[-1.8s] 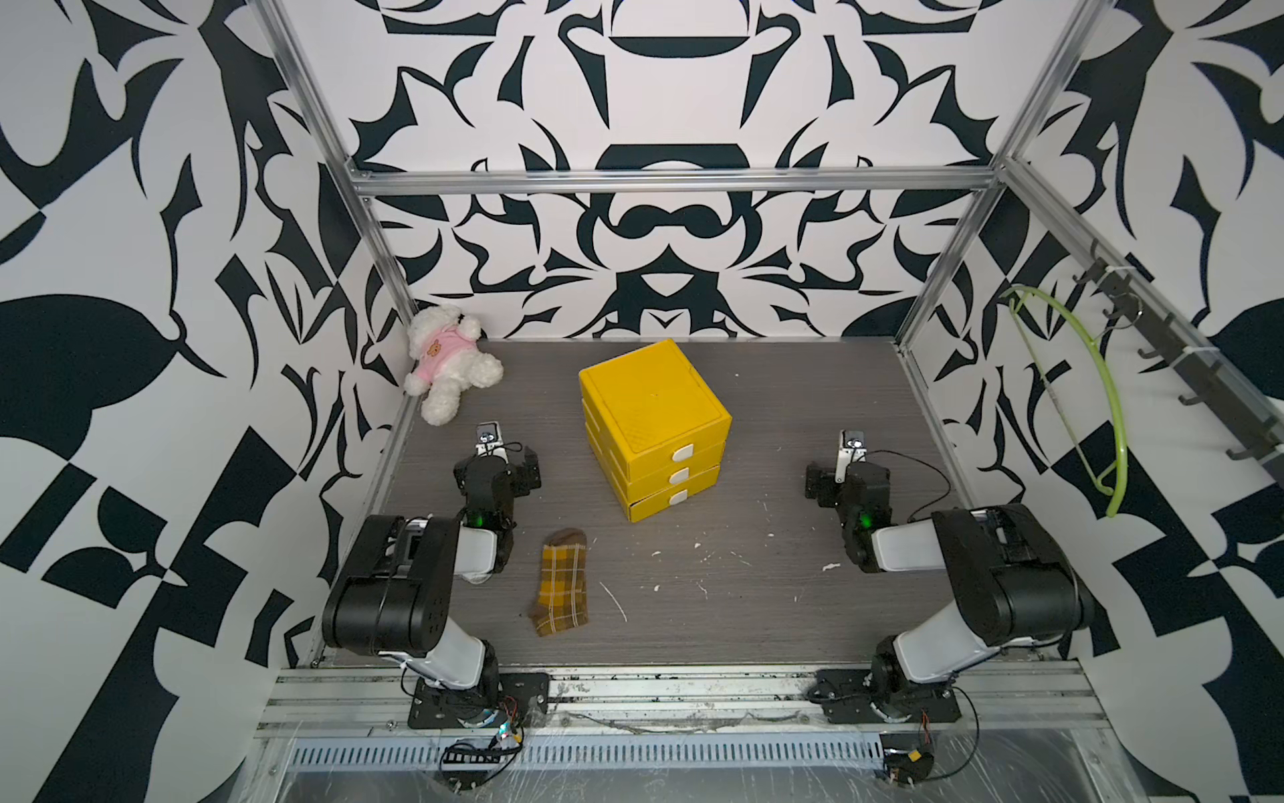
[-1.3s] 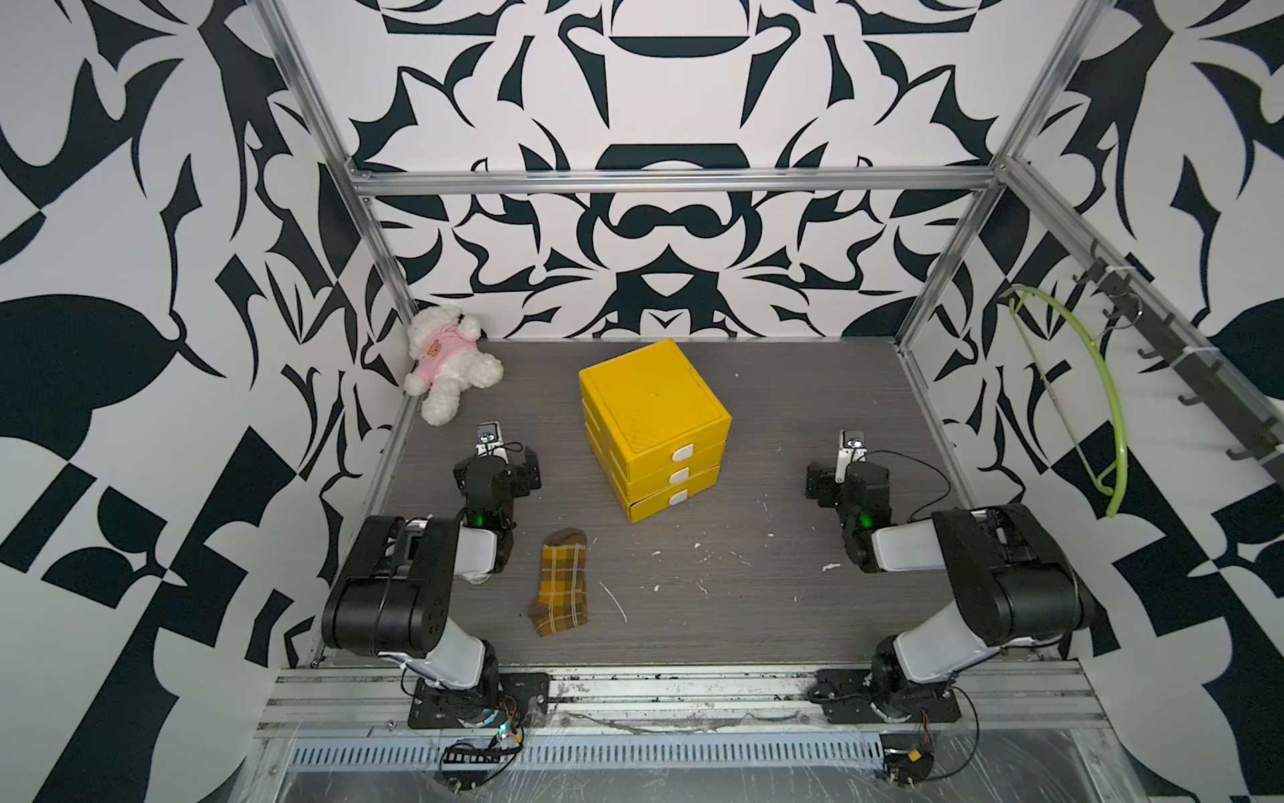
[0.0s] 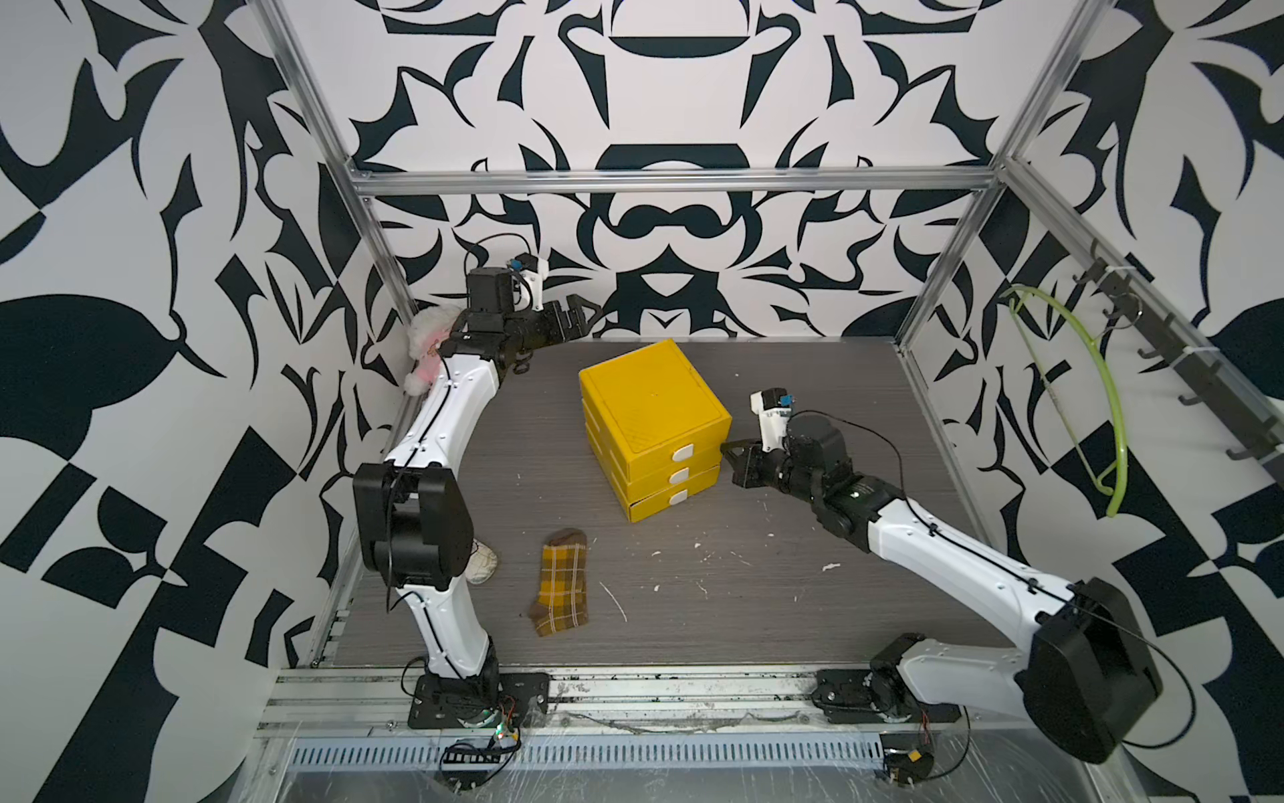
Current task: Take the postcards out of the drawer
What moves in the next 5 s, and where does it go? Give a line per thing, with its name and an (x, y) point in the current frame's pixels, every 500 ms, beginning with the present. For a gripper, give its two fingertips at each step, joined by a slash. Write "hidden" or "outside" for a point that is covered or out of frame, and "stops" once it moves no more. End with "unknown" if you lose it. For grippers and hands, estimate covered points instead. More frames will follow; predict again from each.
yellow drawer with white handle: (656, 412) (653, 409) (650, 407) (648, 406) (649, 406) (650, 406) (649, 406) (648, 406) (660, 412) (674, 420) (685, 426)
robot's left gripper: (562, 320)/(598, 309) (597, 362)/(627, 350) (594, 375)/(621, 366) (593, 381)/(621, 378) stops
robot's right gripper: (724, 446)/(725, 446) (711, 433)/(712, 433) (700, 421)/(701, 421) (713, 421)/(722, 421) (711, 424)/(725, 440) (705, 413)/(709, 431) (698, 417)/(698, 434) (694, 421)/(694, 432) (701, 428)/(701, 439) (715, 441)/(716, 451) (731, 453)/(734, 464)

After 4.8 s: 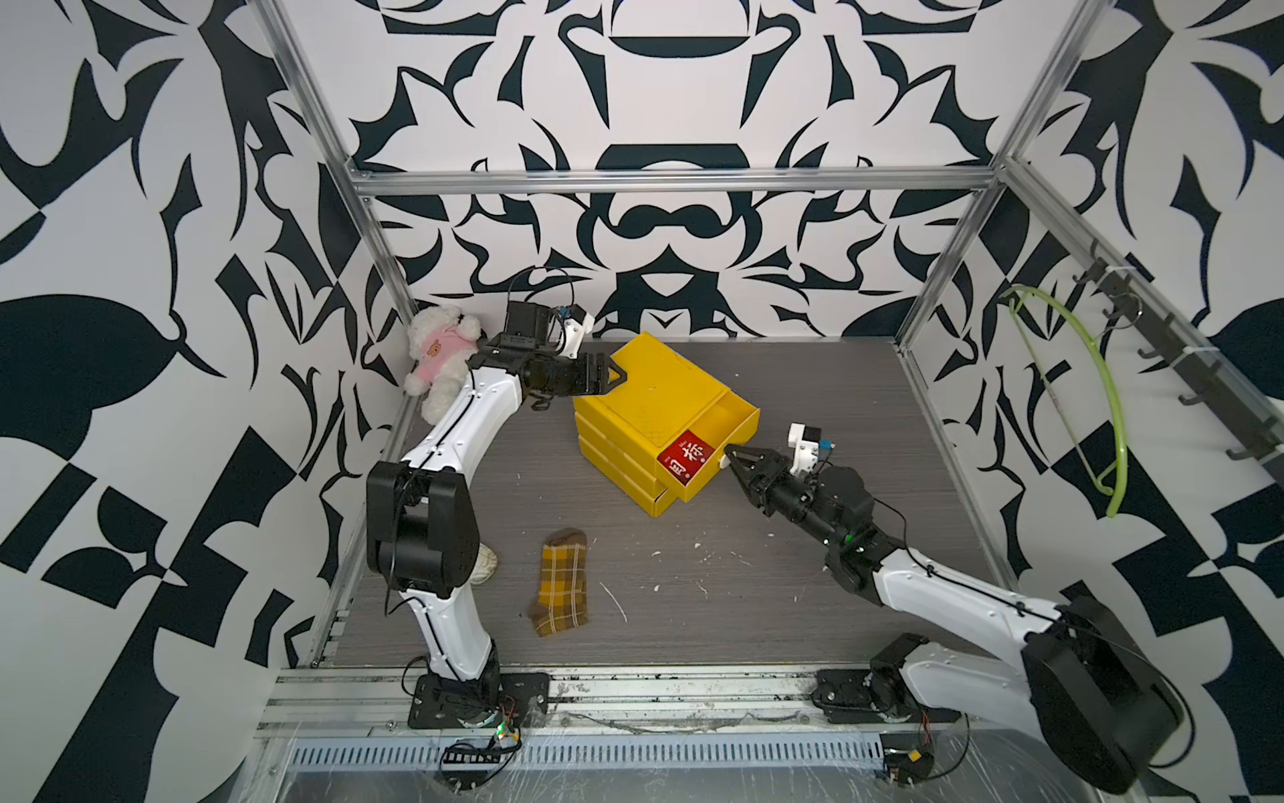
robot's right gripper: (726, 449)/(729, 459) (727, 456)/(736, 474) (746, 443)/(767, 458) (728, 398)/(729, 399) (704, 419)/(706, 419) (707, 436)/(708, 435) (715, 442)/(716, 442) (708, 447)/(709, 446) (706, 457)/(707, 456) (714, 463)/(715, 462) (698, 442)/(712, 435)

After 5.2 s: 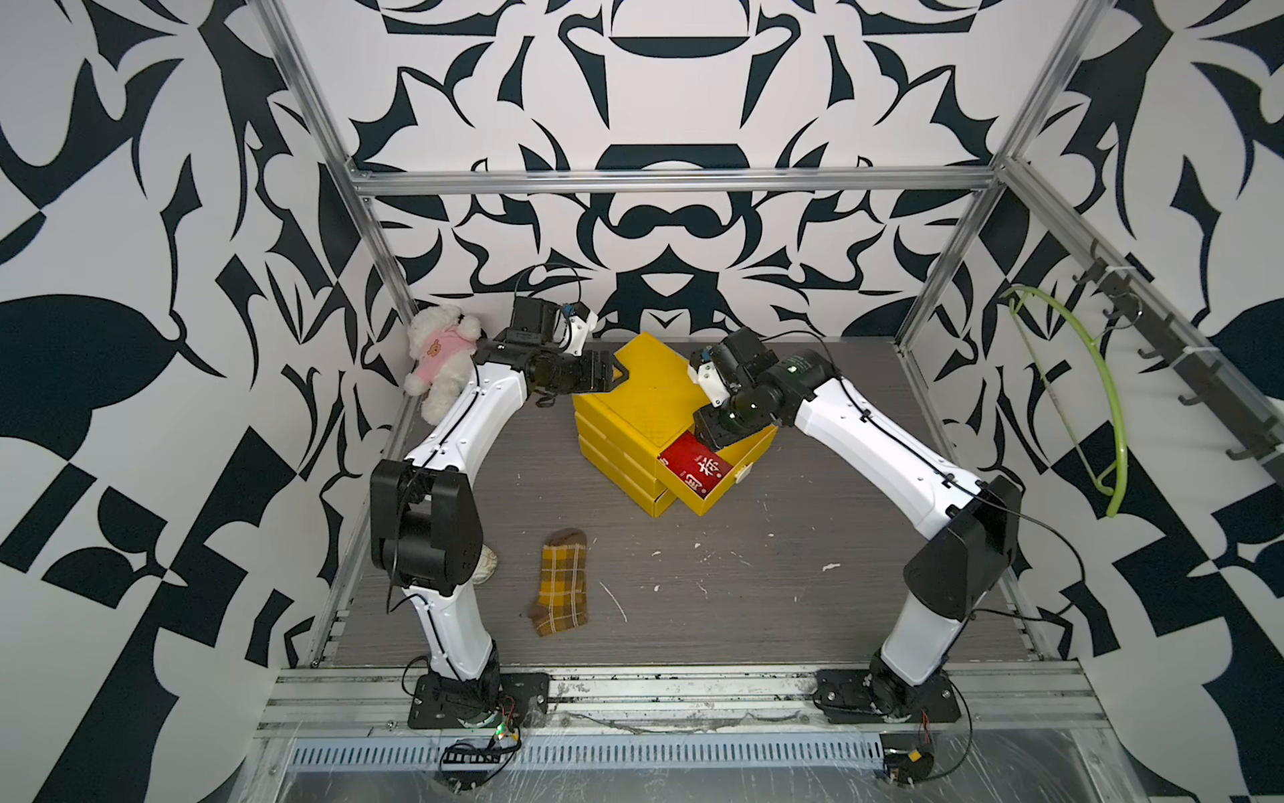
robot's right gripper: (698, 437)/(720, 427) (693, 444)/(716, 433) (684, 452)/(706, 442) (671, 455)/(691, 449) (670, 456)/(682, 453) (682, 447)/(689, 446) (686, 447)/(702, 445) (673, 455)/(689, 453) (664, 462)/(674, 461) (668, 459)/(674, 460) (678, 445)/(682, 447)

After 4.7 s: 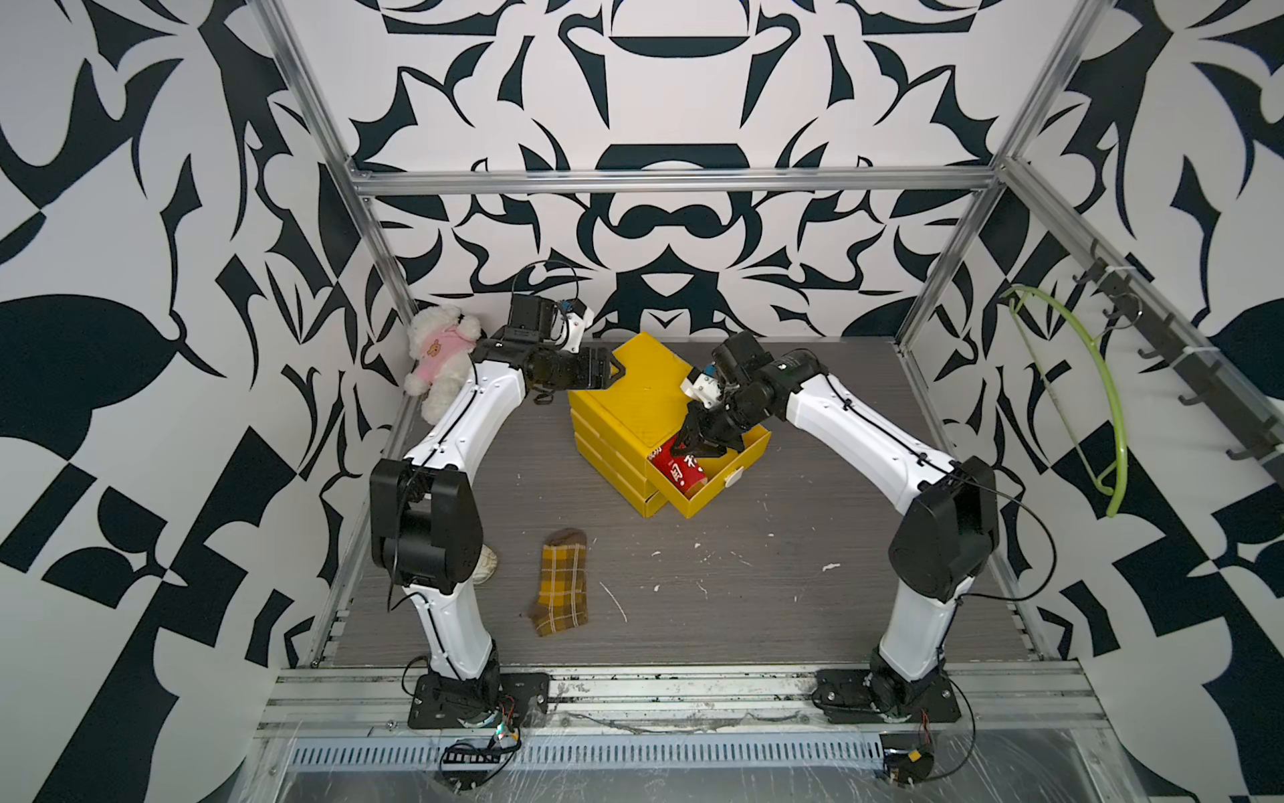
red postcard with white characters: (678, 462) (686, 454) (698, 445) (711, 440) (724, 432) (731, 402) (724, 373) (719, 355) stops
robot's left gripper: (593, 375)/(624, 373) (593, 375)/(624, 374) (593, 376)/(625, 374) (593, 376)/(624, 374) (590, 377)/(624, 374) (597, 338)/(629, 331) (679, 373)/(695, 359) (699, 359)/(707, 352) (705, 361)/(705, 360) (707, 363)/(707, 363) (683, 341)/(683, 340)
robot's right gripper: (673, 452)/(678, 454) (683, 438)/(687, 441) (688, 435)/(693, 438) (714, 436)/(718, 440) (725, 429)/(729, 432) (740, 396)/(743, 399) (728, 357)/(731, 359) (724, 353)/(726, 356) (724, 353)/(726, 356) (718, 349)/(728, 361) (729, 338)/(733, 348)

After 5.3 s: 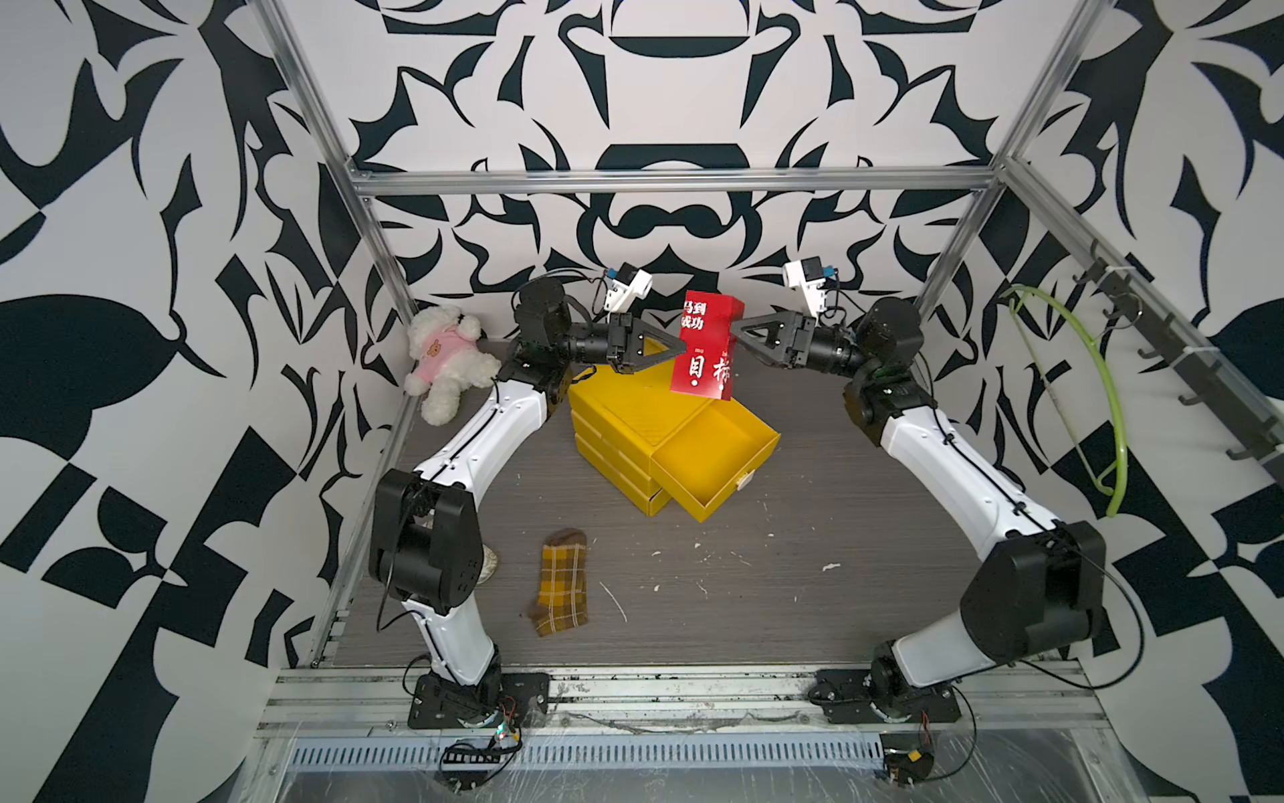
red postcard with white characters: (706, 345) (708, 347) (702, 355) (703, 357) (726, 355) (804, 358) (796, 420) (793, 430) (791, 435) stops
robot's left gripper: (684, 347)/(684, 346) (684, 348)/(684, 347) (678, 360)/(678, 360) (682, 364)/(683, 364) (671, 364)/(688, 357) (641, 353)/(667, 350) (640, 357)/(666, 355) (639, 359)/(666, 356) (636, 358)/(664, 355) (618, 352)/(650, 350) (596, 351)/(634, 353)
robot's right gripper: (731, 327)/(727, 332) (721, 337)/(720, 340) (712, 349)/(712, 350) (711, 356)/(711, 356) (737, 341)/(737, 341) (818, 342)/(819, 342) (796, 415)/(796, 415) (799, 421)/(803, 423) (802, 416)/(827, 425) (824, 399)/(853, 408) (797, 442)/(815, 443)

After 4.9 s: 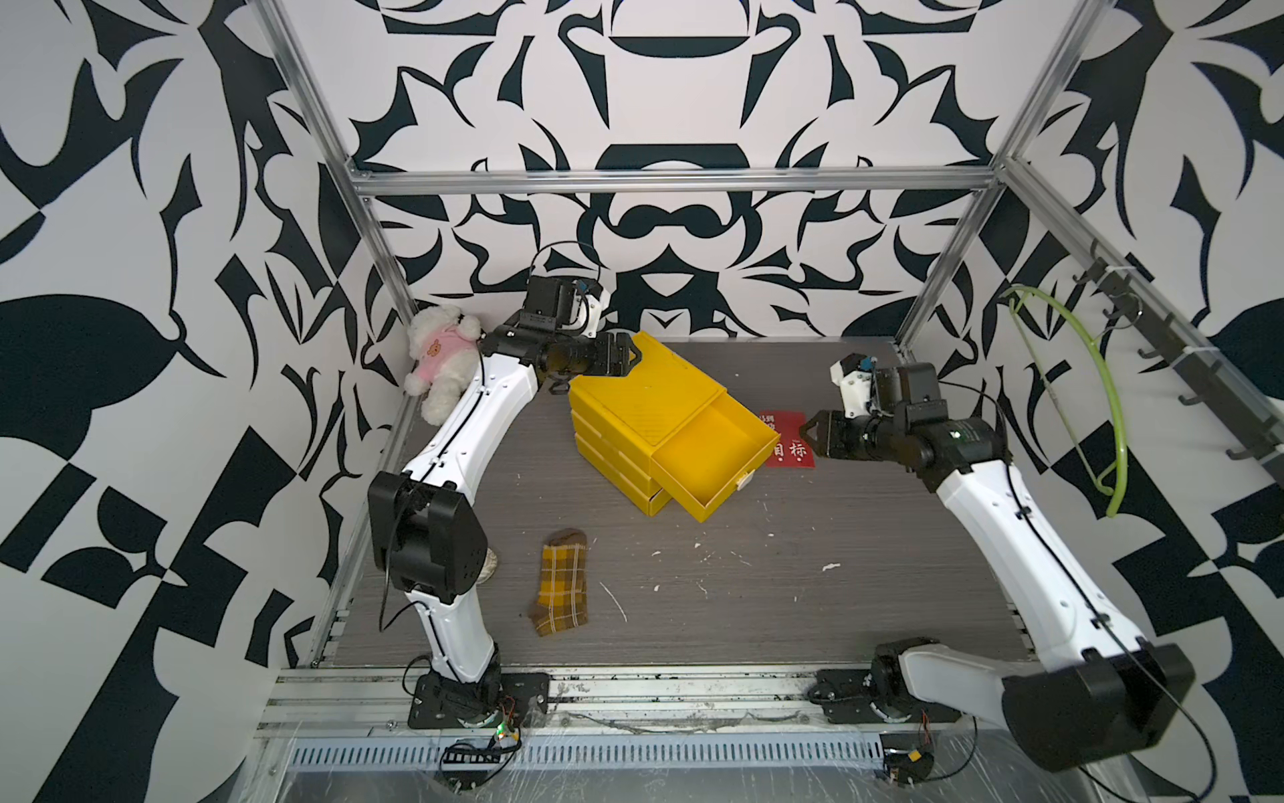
yellow drawer with white handle: (704, 446) (703, 445) (700, 442) (679, 427) (650, 409) stops
robot's right gripper: (802, 431)/(820, 433) (766, 480)/(781, 479) (744, 481)/(757, 480) (726, 462)/(736, 461) (699, 434)/(708, 433) (699, 426)/(710, 424) (700, 458)/(720, 460) (689, 449)/(705, 456) (685, 445)/(693, 454) (681, 447)/(688, 456) (676, 449)/(683, 457)

